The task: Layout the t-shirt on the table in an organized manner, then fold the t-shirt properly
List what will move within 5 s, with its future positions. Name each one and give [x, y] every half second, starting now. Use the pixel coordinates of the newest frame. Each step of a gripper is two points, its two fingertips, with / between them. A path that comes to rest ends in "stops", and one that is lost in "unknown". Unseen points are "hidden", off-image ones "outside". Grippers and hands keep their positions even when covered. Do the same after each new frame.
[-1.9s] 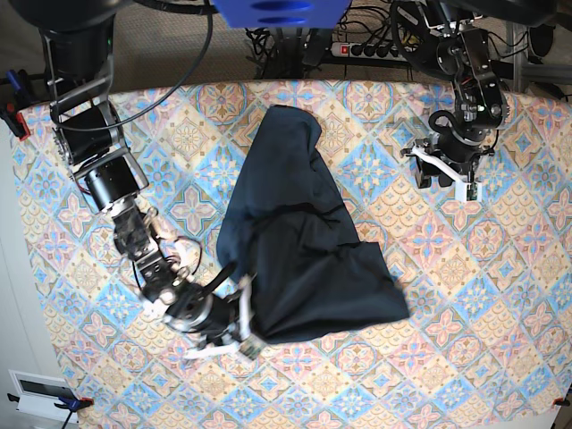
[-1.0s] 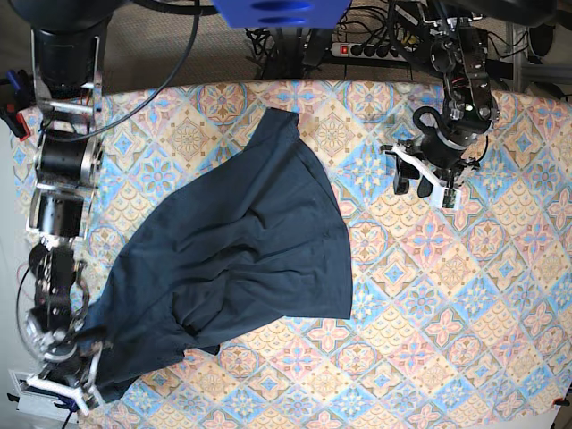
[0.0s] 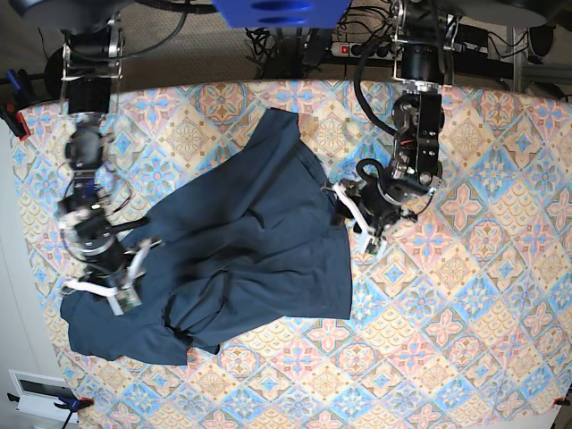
dark blue t-shirt: [229, 262] [229, 262] [229, 262] [229, 262] [241, 262] [289, 250] [293, 245] stops
robot's left gripper: [354, 234]/[335, 227] [339, 227]/[320, 222] [345, 232]/[326, 233] [325, 233]/[319, 234] [326, 267]/[325, 267] [422, 241]/[421, 241] [432, 197]/[423, 198] [440, 208]/[430, 210] [437, 185]/[427, 186] [419, 171]/[409, 173] [416, 192]/[406, 193]
robot's right gripper: [135, 293]/[124, 298] [136, 279]/[125, 283] [136, 280]/[125, 284] [137, 280]/[126, 283] [137, 285]/[126, 289] [141, 279]/[129, 284] [143, 272]/[132, 276] [144, 266]/[133, 270] stops

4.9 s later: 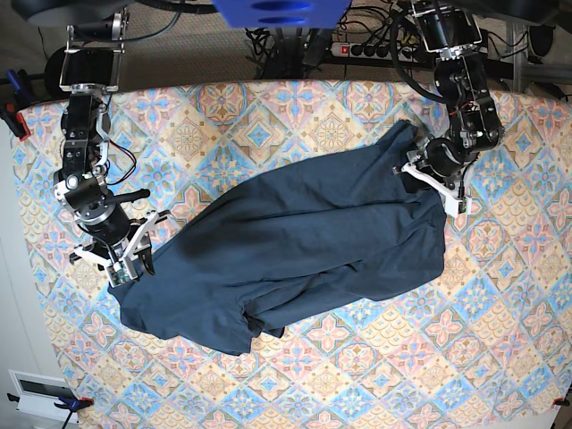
robot's left gripper: [417, 192]/[407, 193] [415, 190]/[405, 192] [414, 198]/[409, 199] [387, 207]/[386, 207] [420, 218]/[400, 221] [414, 224]/[395, 228] [390, 233]/[389, 233] [418, 245]/[406, 245] [413, 237]/[397, 235] [422, 246]/[406, 243] [415, 233]/[400, 229]
robot's right gripper: [148, 268]/[137, 272] [148, 268]/[137, 272] [148, 268]/[137, 272] [148, 268]/[136, 272] [148, 268]/[137, 272] [148, 271]/[137, 275] [147, 271]/[136, 275] [149, 271]/[137, 276] [157, 257]/[146, 262] stops

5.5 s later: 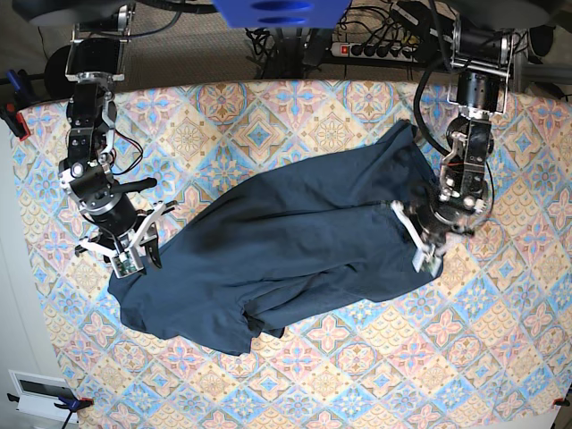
dark blue t-shirt: [295, 242] [331, 260] [368, 278] [394, 278] [406, 270] [407, 271] [407, 272] [408, 271] [421, 257] [434, 243] [436, 241]
robot's left gripper: [407, 244]/[406, 244] [396, 305]/[395, 305] [469, 387]/[467, 386] [538, 329]/[537, 330] [530, 266]/[511, 269] [503, 165]/[487, 172] [484, 166]/[468, 174] [416, 185]/[415, 185] outside outside outside
robot's right gripper: [155, 261]/[144, 265] [155, 262]/[144, 266] [133, 266]/[122, 269] [155, 262]/[143, 266] [163, 247]/[152, 251] [189, 239]/[179, 245] [189, 239]/[178, 244] [196, 232]/[185, 238] [263, 190]/[255, 198] [303, 199]/[292, 211] [309, 202]/[298, 214]

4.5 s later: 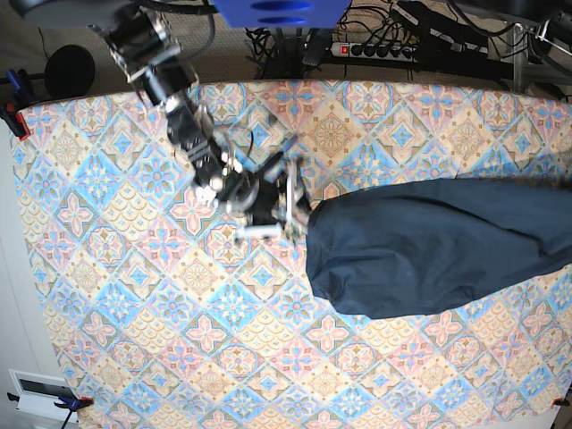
dark blue t-shirt: [434, 243] [436, 241] [438, 240] [438, 240] [439, 240] [437, 242] [411, 246] [359, 250] [341, 252] [336, 253] [334, 253]
robot's left gripper: outside outside outside outside outside outside [566, 226]/[565, 226] [541, 230]/[540, 230] [485, 231]/[484, 231] [482, 224]/[481, 224] [480, 228]/[480, 228]
robot's right gripper: [303, 199]/[292, 211] [309, 202]/[298, 214] [324, 206]/[311, 215] [335, 198]/[322, 205] [337, 209]/[325, 215] [338, 216]/[337, 216] [203, 290]/[203, 290] [144, 310]/[144, 310] [200, 281]/[185, 287] [186, 241]/[169, 248] [207, 220]/[191, 224]

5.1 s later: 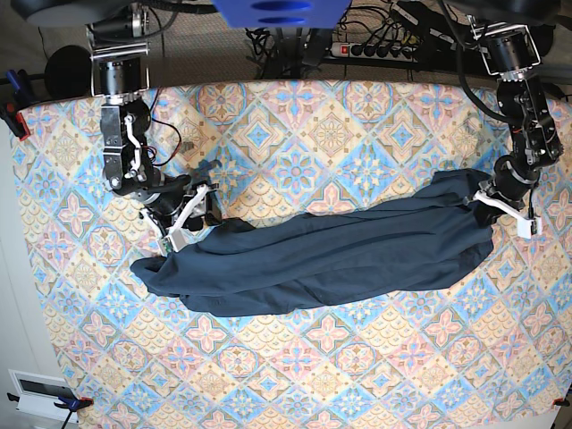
dark blue t-shirt: [334, 253] [334, 253] [333, 254] [329, 253] [308, 247] [294, 233] [308, 221] stops
robot's left gripper: [480, 228]/[479, 228] [480, 228]/[479, 228] [480, 228]/[480, 228] [480, 228]/[479, 228] [478, 228]/[477, 228] [462, 178]/[461, 178] [444, 119]/[443, 119] [499, 187]/[486, 187] [468, 222]/[456, 225] [450, 232]/[438, 236] [471, 219]/[460, 224]
robot's right gripper: [215, 217]/[199, 221] [223, 219]/[198, 225] [241, 231]/[217, 235] [214, 251]/[213, 251] [145, 252]/[143, 253] [129, 213]/[128, 214] [145, 215]/[144, 215] stops

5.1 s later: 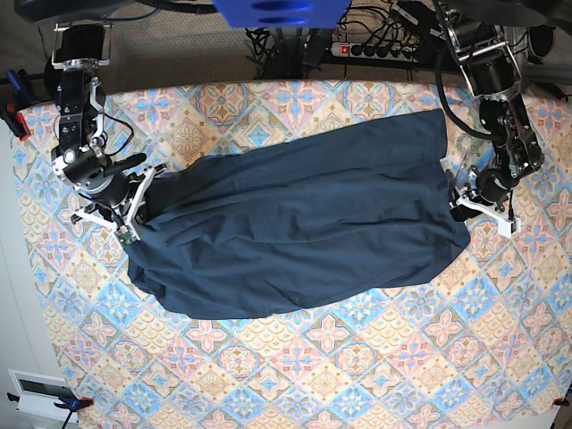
dark blue t-shirt: [308, 222] [309, 222] [310, 222] [311, 223] [311, 223] [311, 223] [308, 228] [298, 247] [293, 250] stops
robot's left gripper: [465, 215]/[454, 220] [442, 234]/[442, 234] [491, 330]/[490, 330] [491, 334]/[480, 341] [467, 233]/[454, 234] [449, 204]/[437, 207] [439, 235]/[438, 236] [469, 311]/[468, 311] [466, 300]/[451, 308] [470, 219]/[453, 223] [452, 216]/[439, 219]
robot's right gripper: [141, 215]/[139, 216] [141, 215]/[139, 216] [142, 218]/[141, 219] [144, 219]/[143, 220] [144, 220]/[143, 221] [144, 220]/[142, 221] [144, 222]/[143, 223] [147, 221]/[141, 224] [150, 208]/[142, 212] [153, 198]/[143, 203] [154, 192]/[145, 197]

